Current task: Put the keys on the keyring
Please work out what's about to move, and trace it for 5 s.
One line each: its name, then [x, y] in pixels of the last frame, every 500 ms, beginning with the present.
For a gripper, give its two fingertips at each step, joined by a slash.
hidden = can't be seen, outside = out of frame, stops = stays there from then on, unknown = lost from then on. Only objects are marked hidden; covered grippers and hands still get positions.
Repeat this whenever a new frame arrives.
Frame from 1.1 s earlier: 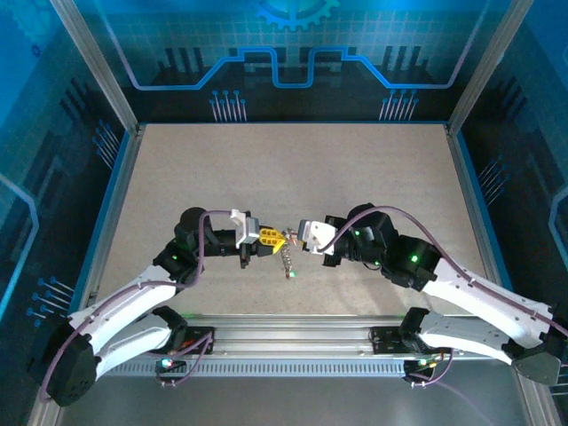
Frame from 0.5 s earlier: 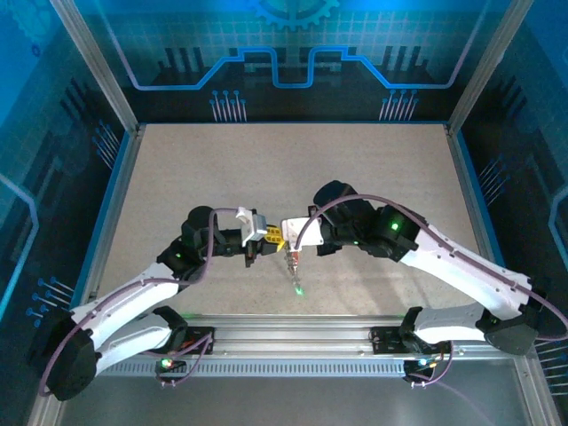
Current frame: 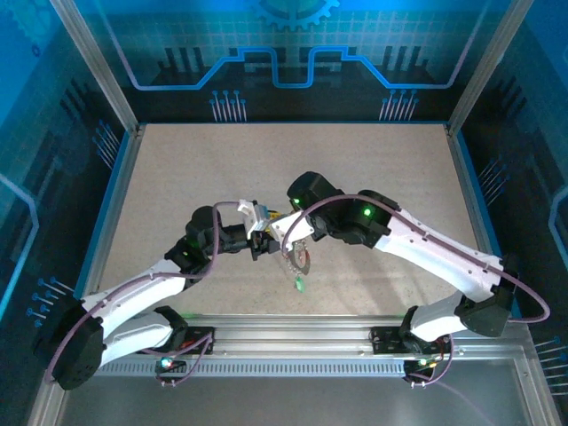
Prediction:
metal keyring plate with tagged keys: [298, 254] [303, 217] [295, 221] [264, 231] [264, 236] [276, 233] [289, 233] [293, 233] stops
robot's left gripper: [289, 222]/[292, 233] [250, 197]/[273, 218] [167, 206]/[193, 190] [161, 218]/[186, 198] [161, 222]/[186, 203] [161, 225]/[184, 204] [162, 226]/[185, 204] [174, 231]/[195, 209] [184, 221]/[204, 200] [181, 199]/[205, 182] [183, 204]/[212, 200]
robot's right gripper: [302, 207]/[302, 206] [303, 187]/[303, 186] [290, 182]/[289, 181] [266, 201]/[266, 200] [274, 224]/[273, 224] [305, 226]/[305, 225] [325, 229]/[325, 228] [338, 229]/[338, 227] [354, 237]/[355, 232] [355, 205]/[381, 182] [367, 211]/[399, 202]

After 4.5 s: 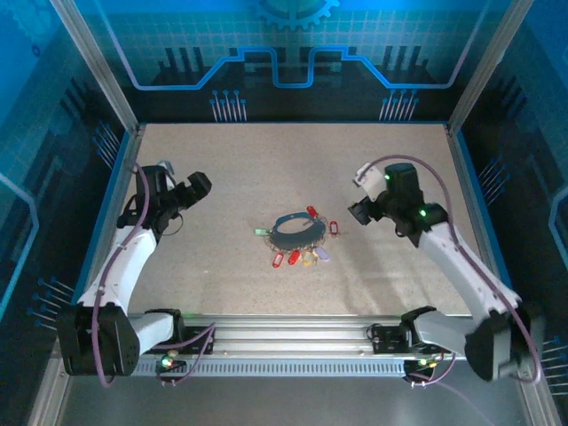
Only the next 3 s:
robot's left gripper: [181, 199]/[205, 182] [184, 205]/[213, 201] [196, 205]/[224, 210] [189, 195]/[218, 196] stops
robot's right gripper: [355, 204]/[381, 182] [367, 212]/[399, 202] [366, 210]/[396, 204] [366, 198]/[395, 193] stops

